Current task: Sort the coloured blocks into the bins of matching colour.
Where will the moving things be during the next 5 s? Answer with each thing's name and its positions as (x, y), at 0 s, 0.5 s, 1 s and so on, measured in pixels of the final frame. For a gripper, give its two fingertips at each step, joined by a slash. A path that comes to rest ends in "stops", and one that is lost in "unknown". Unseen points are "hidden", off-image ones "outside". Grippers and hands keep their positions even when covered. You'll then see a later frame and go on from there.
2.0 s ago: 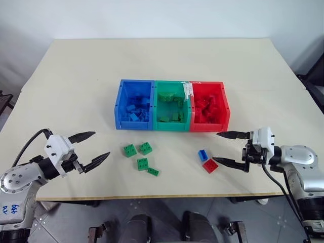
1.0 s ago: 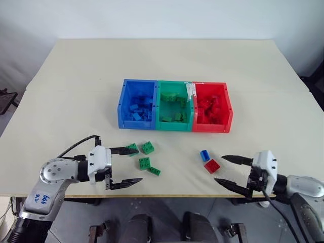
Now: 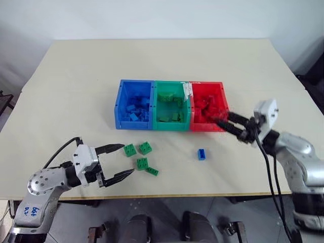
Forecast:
red square block: (218, 118) (215, 105) (214, 110) (214, 110) hidden hidden hidden (206, 108) (211, 109) (213, 109) (216, 110)
small blue block: (201, 154) (203, 155) (203, 155) (202, 154) (181, 135) (152, 112) (139, 112) (129, 112) (133, 111) (135, 111) (138, 110)
left gripper: (125, 145)/(135, 169) (125, 143)/(135, 167) (130, 141)/(138, 166) (126, 145)/(135, 170) (114, 146)/(127, 167) (100, 146)/(116, 164) (97, 143)/(113, 161) (98, 140)/(113, 159) (137, 148)/(137, 177) (158, 162)/(151, 184) (156, 170)/(155, 178)
right gripper: (224, 113)/(215, 121) (227, 106)/(217, 119) (228, 127)/(221, 148) (204, 145)/(205, 169) (182, 129)/(178, 145) (159, 110)/(152, 122) (180, 116)/(175, 136) (211, 132)/(208, 156) (219, 144)/(216, 169) (216, 150)/(213, 177) (216, 147)/(211, 174)

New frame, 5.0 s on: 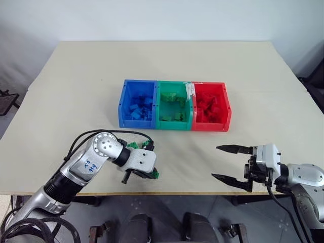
narrow green block: (154, 174) (173, 118) (168, 106) (162, 108) (165, 107) (164, 107) (165, 107) hidden hidden hidden (163, 106)
green square block: (147, 146) (149, 146) (148, 147) (146, 148) (148, 147) (147, 147) (146, 146) (165, 103) (166, 107) stops
left gripper: (156, 170)/(155, 178) (174, 114)/(177, 121) (175, 91)/(183, 106) (116, 123)/(127, 144) (105, 138)/(114, 161) (146, 136)/(154, 156) (146, 140)/(152, 150) (164, 98)/(171, 108) (173, 87)/(184, 102) (155, 111)/(162, 132) (137, 136)/(139, 161)
right gripper: (216, 147)/(211, 174) (233, 129)/(219, 150) (236, 118)/(219, 139) (208, 136)/(204, 162) (204, 139)/(202, 165) (211, 146)/(207, 171) (211, 146)/(205, 171) (241, 129)/(224, 147) (236, 126)/(217, 144) (228, 134)/(216, 155) (219, 143)/(214, 167)

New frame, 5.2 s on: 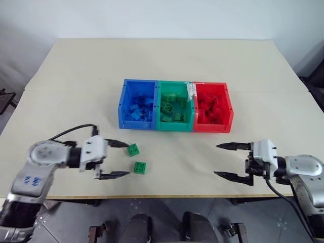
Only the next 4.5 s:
green square block: (140, 168) (139, 168) (154, 142) (173, 110) (176, 111) stops
green square block: (133, 150) hidden hidden (134, 149) (130, 151) (132, 150) (132, 150) (132, 148) (156, 122) (175, 101)
left gripper: (130, 146)/(130, 173) (141, 159)/(140, 176) (155, 134)/(158, 149) (172, 101)/(180, 114) (142, 107)/(153, 129) (103, 135)/(113, 158) (113, 142)/(121, 161) (133, 143)/(137, 153) (157, 113)/(164, 128) (172, 93)/(181, 114)
right gripper: (216, 146)/(214, 172) (223, 151)/(217, 176) (231, 139)/(218, 161) (240, 124)/(220, 141) (220, 128)/(206, 148) (198, 138)/(194, 163) (204, 143)/(201, 168) (217, 147)/(212, 172) (232, 136)/(218, 156) (242, 127)/(222, 144)

